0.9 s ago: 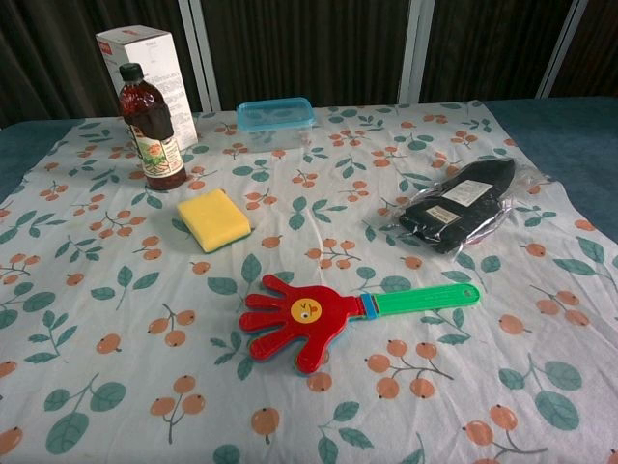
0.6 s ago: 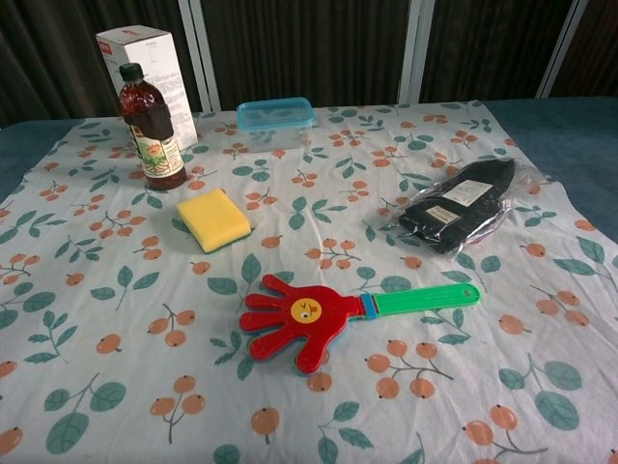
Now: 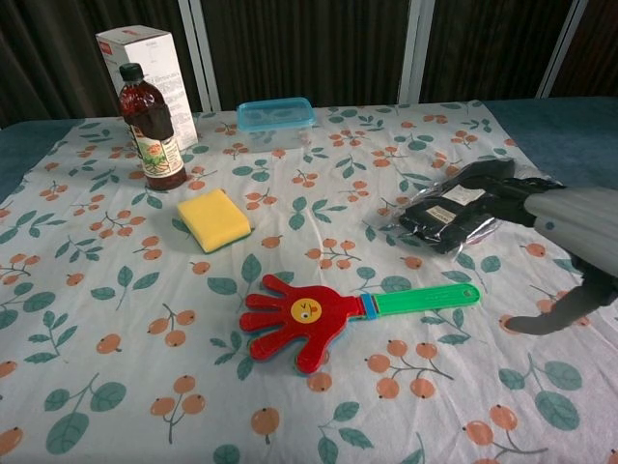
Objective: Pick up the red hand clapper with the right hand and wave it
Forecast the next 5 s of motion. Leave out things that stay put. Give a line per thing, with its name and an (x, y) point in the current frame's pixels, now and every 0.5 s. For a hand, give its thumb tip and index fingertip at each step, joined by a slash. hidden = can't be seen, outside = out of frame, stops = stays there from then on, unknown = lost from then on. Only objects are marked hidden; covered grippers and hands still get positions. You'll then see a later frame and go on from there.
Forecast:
red hand clapper with green handle: (344, 313) (344, 313) (344, 313) (344, 312) (340, 312) (329, 300) (307, 252) (440, 39) (326, 302) (361, 62) (341, 119)
right robot hand: (507, 324)/(441, 248) (428, 310)/(409, 271) (403, 320)/(389, 286) (393, 317)/(383, 291) (386, 316)/(377, 290) (375, 304)/(369, 277) (358, 268)/(355, 240) (462, 106)/(465, 82) (382, 297)/(373, 269) (429, 134)/(428, 104) (407, 182)/(405, 154)

